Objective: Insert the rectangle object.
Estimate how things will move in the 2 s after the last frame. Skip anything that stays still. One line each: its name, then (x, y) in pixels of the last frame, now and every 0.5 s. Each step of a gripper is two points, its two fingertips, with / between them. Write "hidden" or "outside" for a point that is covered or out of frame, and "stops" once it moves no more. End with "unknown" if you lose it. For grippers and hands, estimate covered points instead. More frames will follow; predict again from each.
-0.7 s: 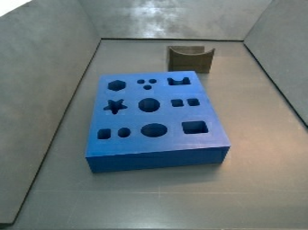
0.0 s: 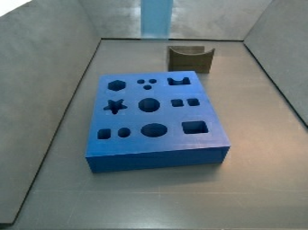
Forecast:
light blue rectangular peg: (156, 10) hidden (182, 15) (190, 56) (195, 93)
robot gripper: outside outside outside (174, 45)/(213, 45) (180, 94)/(215, 92)

